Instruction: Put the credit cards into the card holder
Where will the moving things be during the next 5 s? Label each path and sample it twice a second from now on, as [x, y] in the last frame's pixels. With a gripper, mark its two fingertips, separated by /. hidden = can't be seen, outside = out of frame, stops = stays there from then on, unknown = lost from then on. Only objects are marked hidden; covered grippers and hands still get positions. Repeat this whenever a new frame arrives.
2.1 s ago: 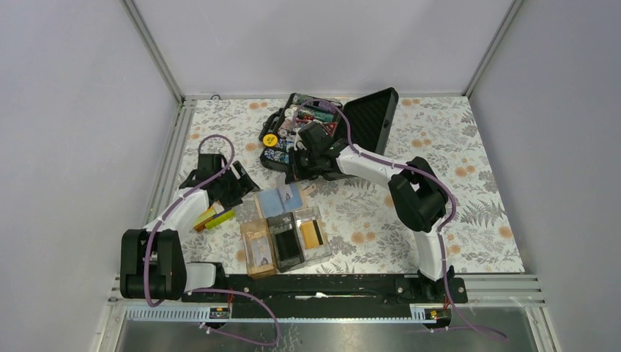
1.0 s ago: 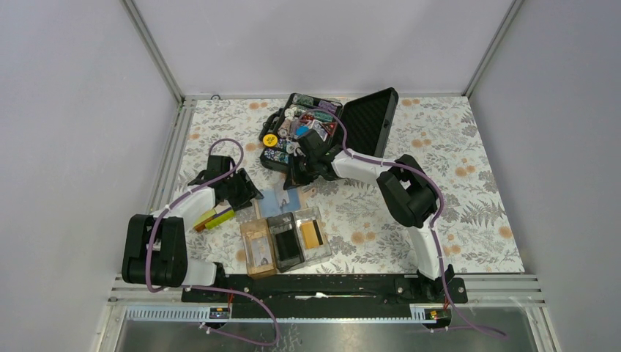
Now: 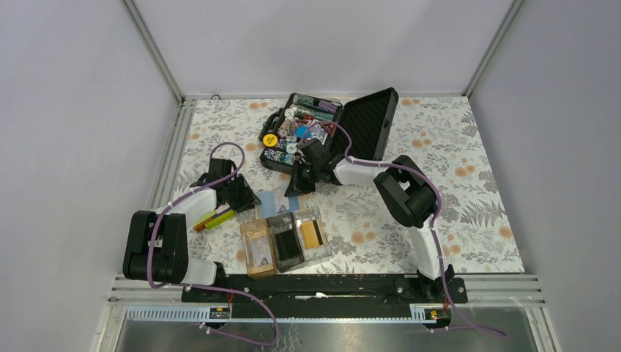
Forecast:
robot's left gripper: [255, 205]/[260, 202] [256, 205]/[260, 202] [256, 204]/[260, 202] [258, 204]/[262, 201] [258, 205]/[264, 200] [259, 207]/[265, 202] [260, 206]/[266, 201] [243, 189]/[264, 176] [215, 186]/[241, 175] stops
robot's right gripper: [286, 195]/[286, 195] [286, 198]/[286, 198] [283, 199]/[283, 199] [277, 202]/[280, 203] [278, 202]/[289, 203] [273, 208]/[281, 209] [270, 203]/[279, 203] [282, 188]/[298, 186] [256, 234]/[270, 229] [244, 251]/[258, 245] [238, 252]/[253, 247]

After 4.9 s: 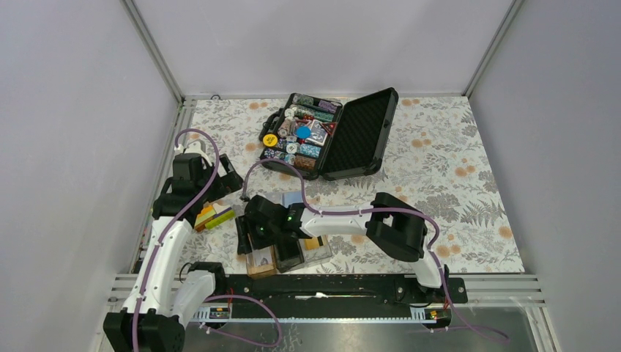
silver credit card with black stripe: [259, 251] [259, 251] [258, 252] [258, 252] [257, 252] [255, 252] [253, 246] [255, 215] [290, 174] [278, 170] [269, 168]
robot's left gripper: [215, 191]/[241, 180] [215, 191]/[241, 179] [213, 190]/[239, 179] [213, 190]/[239, 179] [213, 190]/[239, 178] [213, 190]/[239, 178] [213, 191]/[239, 179] [212, 187]/[238, 176] [251, 179]/[267, 178] [278, 177]/[278, 177] [270, 172]/[270, 172]
robot's right gripper: [239, 252]/[253, 247] [236, 254]/[250, 249] [235, 255]/[246, 251] [237, 254]/[244, 252] [239, 254]/[242, 253] [242, 252]/[243, 252] [254, 245]/[254, 245] [258, 217]/[258, 217] [296, 171]/[296, 171] [286, 170]/[286, 170] [298, 165]/[312, 163]

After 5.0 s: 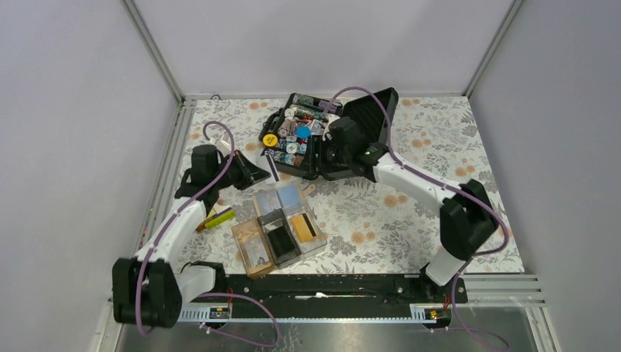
tan card holder with blue sleeves: [278, 199] [278, 199] [278, 199] [277, 199] [279, 198] [295, 197] [309, 196] [318, 194] stops
silver printed credit card: [267, 202] [267, 202] [267, 202] [266, 202] [269, 202] [285, 199] [298, 197] [308, 195] stops
silver credit card with black stripe: [268, 168] [264, 182] [263, 183] [263, 183] [263, 183] [269, 184] [284, 179] [300, 174] [308, 173] [307, 180] [307, 181]
robot's left gripper: [269, 174]/[270, 174] [266, 185]/[267, 185] [265, 186]/[266, 186] [265, 186]/[266, 186] [265, 187]/[266, 186] [271, 189]/[271, 188] [285, 183]/[285, 183] [301, 178]/[301, 177] [306, 177]/[307, 177] [306, 185]/[307, 185] [307, 185]/[308, 185]
robot's right gripper: [300, 168]/[314, 167] [302, 189]/[314, 188] [296, 197]/[306, 197] [299, 201]/[303, 201] [307, 198]/[307, 198] [322, 197]/[322, 197] [338, 200]/[338, 200] [353, 200]/[353, 200] [347, 201]/[351, 201] [337, 201]/[345, 203] [343, 196]/[354, 199]

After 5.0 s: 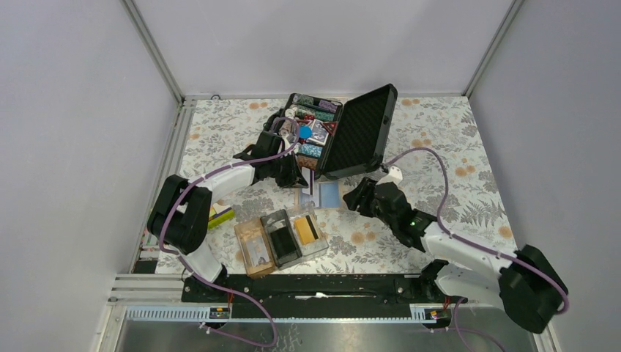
tan card holder with blue sleeves: [318, 194] [318, 194] [318, 194] [320, 194] [337, 194] [361, 202] [368, 204] [368, 204] [368, 203] [358, 210] [353, 216]
silver printed credit card: [308, 195] [308, 195] [307, 195] [310, 195] [326, 194] [350, 200] [357, 202] [357, 202] [357, 201] [348, 206] [344, 210]
silver credit card with black stripe: [307, 181] [306, 181] [300, 180] [299, 179] [300, 179] [313, 174] [319, 180] [319, 182] [318, 182] [316, 187] [320, 195]
robot's left gripper: [307, 185]/[308, 185] [305, 184]/[306, 184] [300, 184]/[301, 183] [299, 183]/[299, 182] [299, 184]/[300, 184] [312, 177]/[312, 177] [319, 187]/[320, 187] [319, 188]/[320, 187] [318, 188]/[319, 188] [315, 193]/[316, 193] [323, 203]/[324, 202]
robot's right gripper: [345, 196]/[357, 199] [358, 209]/[370, 213] [343, 206]/[349, 209] [338, 204]/[341, 206] [353, 206]/[353, 206] [383, 217]/[383, 217] [374, 203]/[388, 208] [355, 196]/[367, 199] [357, 200]/[369, 203] [350, 208]/[361, 209] [343, 220]/[354, 220]

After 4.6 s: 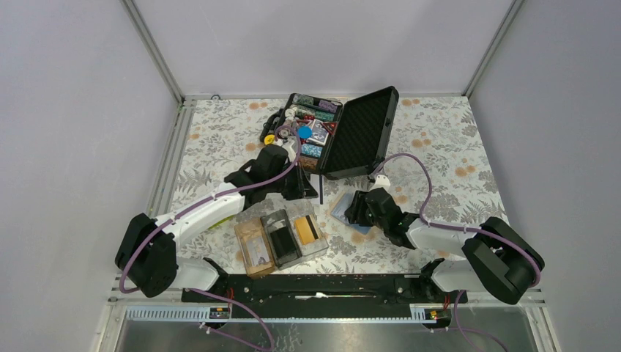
tan card holder with blue sleeves: [354, 213] [352, 217] [350, 219] [346, 217] [340, 213] stops
silver printed credit card: [344, 208] [343, 211] [342, 213] [337, 212] [330, 210] stops
silver credit card with black stripe: [315, 189] [322, 198] [328, 202] [332, 204] [333, 207] stops
robot's left gripper: [316, 194]/[317, 194] [325, 205]/[326, 205] [328, 207]/[328, 207] [331, 207]/[332, 207] [332, 211]/[333, 211] stops
robot's right gripper: [346, 212]/[356, 213] [347, 220]/[362, 220] [366, 226]/[378, 230] [366, 218]/[372, 220] [366, 211]/[366, 211] stops

